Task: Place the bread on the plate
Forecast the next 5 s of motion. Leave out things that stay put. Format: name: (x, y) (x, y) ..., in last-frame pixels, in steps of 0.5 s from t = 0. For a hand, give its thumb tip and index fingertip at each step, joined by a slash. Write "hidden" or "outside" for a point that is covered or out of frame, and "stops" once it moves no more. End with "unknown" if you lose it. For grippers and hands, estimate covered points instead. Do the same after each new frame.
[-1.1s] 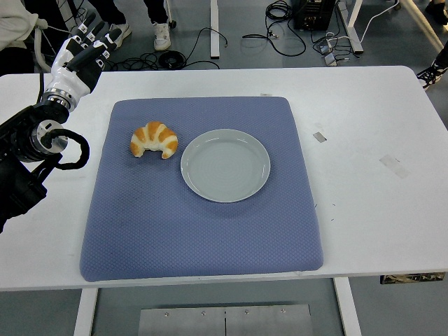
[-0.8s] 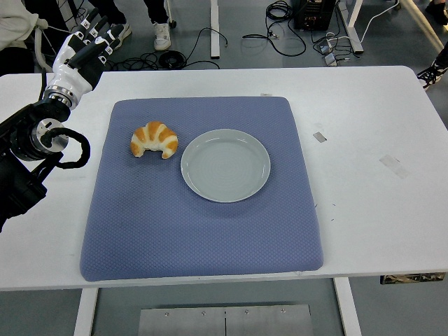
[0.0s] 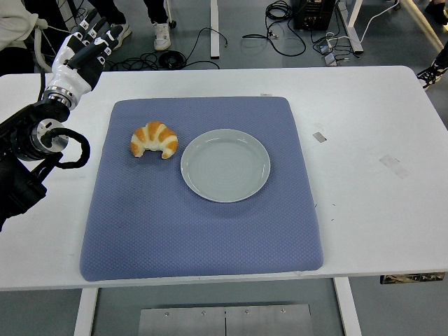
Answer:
croissant: (154, 139) (154, 139) (154, 139) (154, 139) (154, 139) (154, 139) (154, 139) (155, 139) (163, 136) (186, 124) (211, 136)
black and white robot hand: (122, 27)/(96, 10) (134, 38)/(108, 9) (150, 50)/(124, 2) (159, 97)/(146, 33) (150, 134)/(153, 71) (142, 159)/(161, 104) (152, 159)/(170, 110) (156, 156)/(171, 127) (167, 143)/(177, 127) (190, 132)/(200, 117) (214, 144)/(226, 130)
human hand: outside outside outside outside outside (24, 1)/(32, 8) (17, 1)/(28, 7) (6, 1)/(21, 6) (11, 2)/(24, 10) stops

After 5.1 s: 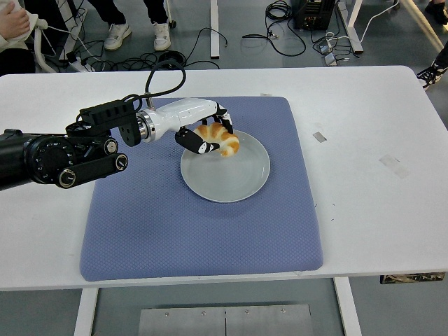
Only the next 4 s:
croissant: (216, 139) (225, 152) (225, 155) (222, 158) stops
black and white robot hand: (219, 146)/(232, 133) (228, 159)/(242, 146) (225, 162)/(251, 128) (230, 142)/(260, 87) (232, 85)/(242, 17) (205, 55)/(187, 5) (185, 61)/(166, 12) (177, 66)/(156, 22) (159, 64)/(137, 29)

